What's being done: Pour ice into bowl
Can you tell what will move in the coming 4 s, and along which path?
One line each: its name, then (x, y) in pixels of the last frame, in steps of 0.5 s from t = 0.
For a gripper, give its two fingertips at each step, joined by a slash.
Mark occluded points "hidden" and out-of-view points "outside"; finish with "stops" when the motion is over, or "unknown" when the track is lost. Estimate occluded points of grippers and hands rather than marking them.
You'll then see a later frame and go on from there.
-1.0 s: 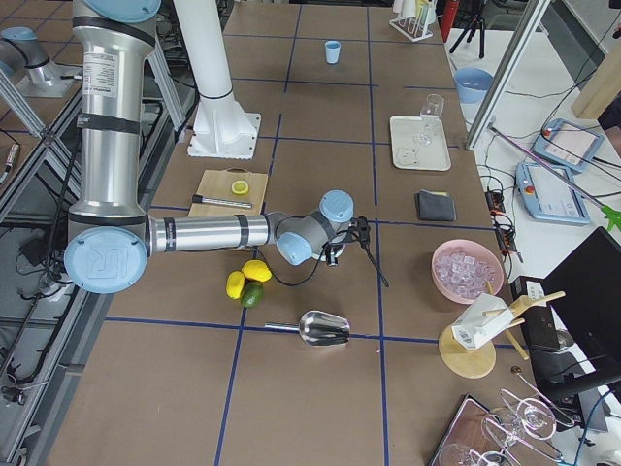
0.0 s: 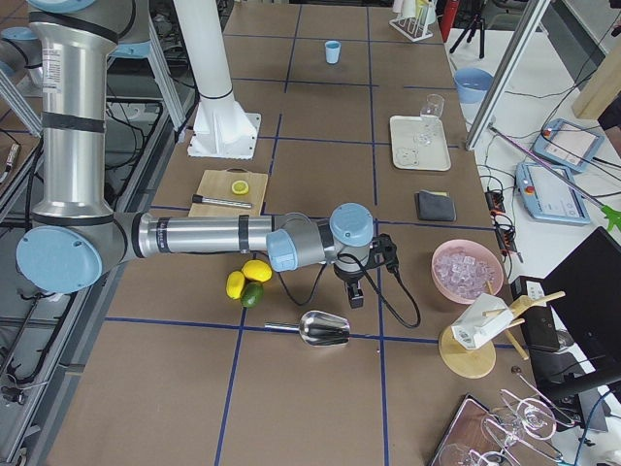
robot's right gripper: (345, 269)/(353, 300) (344, 278)/(353, 312) (341, 278)/(349, 311) (341, 281)/(348, 314) (343, 285)/(351, 317) (345, 288)/(354, 320) (345, 287)/(354, 319) (347, 283)/(352, 316) (354, 275)/(354, 308)

